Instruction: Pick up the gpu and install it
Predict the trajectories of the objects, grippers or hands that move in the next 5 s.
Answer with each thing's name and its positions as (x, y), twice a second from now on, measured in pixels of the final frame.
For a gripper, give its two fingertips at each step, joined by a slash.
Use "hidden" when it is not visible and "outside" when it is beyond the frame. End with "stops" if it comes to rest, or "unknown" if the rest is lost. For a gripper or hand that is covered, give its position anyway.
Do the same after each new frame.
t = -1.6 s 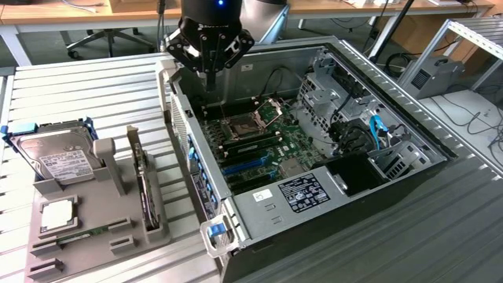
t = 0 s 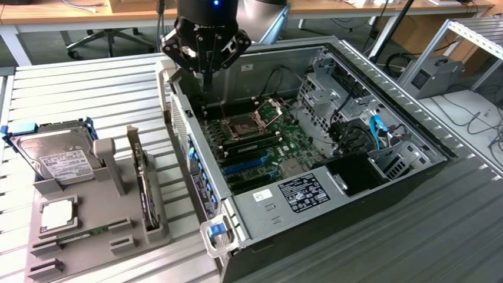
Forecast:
gripper: (207, 88)/(206, 88) (204, 89)/(204, 89) (203, 89)/(203, 89) (202, 89)/(201, 89) (200, 89)/(200, 89) (199, 90)/(199, 90) (197, 90)/(197, 90) (196, 90)/(196, 90) (195, 90)/(194, 90) (192, 91)/(192, 91) (189, 91)/(189, 91)

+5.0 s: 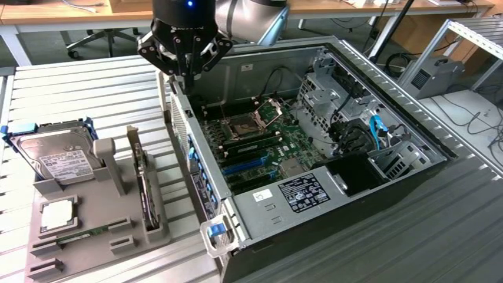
gripper: (189, 91)/(189, 91) (188, 92)/(187, 92) (186, 92)/(186, 92) (185, 92)/(185, 92) (184, 92)/(183, 92) (182, 93)/(182, 93) (181, 93)/(180, 93) (179, 93)/(179, 93) (178, 93)/(178, 93) stops

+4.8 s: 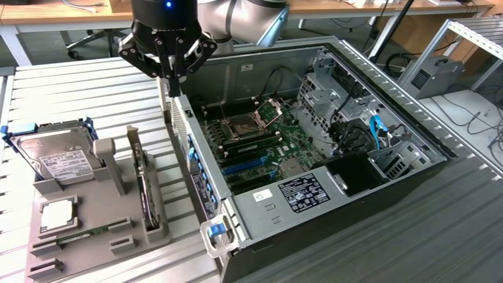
gripper: (175, 94)/(175, 94) (173, 94)/(173, 94) (171, 95)/(171, 95) (169, 95)/(169, 95) (167, 95)/(167, 95) (165, 96)/(164, 96) (162, 96)/(162, 96) (160, 97)/(160, 97) (158, 97)/(157, 97) (155, 97)/(155, 97) (153, 98)/(152, 98)

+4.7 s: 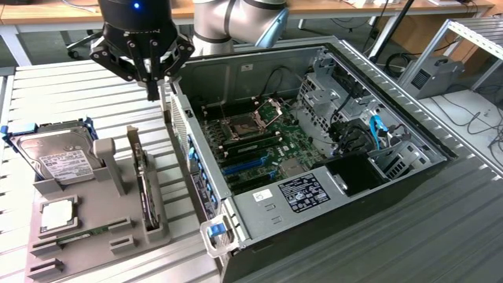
gripper: (154, 98)/(154, 98) (151, 98)/(151, 98) (148, 99)/(148, 99) (147, 99)/(147, 99) (147, 99)/(147, 99) (148, 100)/(147, 100) (148, 102)/(148, 102) (149, 105)/(149, 105) (150, 107)/(149, 107) (151, 109)/(150, 109) (151, 111)/(151, 111)

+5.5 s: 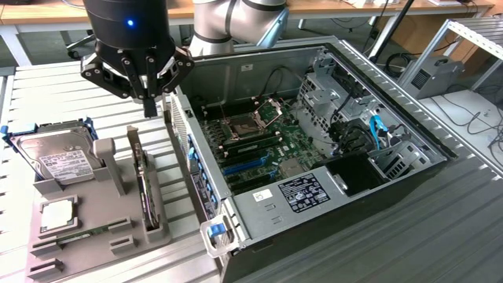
gripper: (152, 114)/(151, 114) (153, 116)/(152, 116) (153, 118)/(153, 119) (154, 121)/(154, 121) (155, 124)/(155, 124) (156, 126)/(155, 126) (157, 129)/(156, 129) (158, 131)/(157, 131) (158, 134)/(158, 134) (160, 137)/(159, 138) (160, 140)/(160, 140)

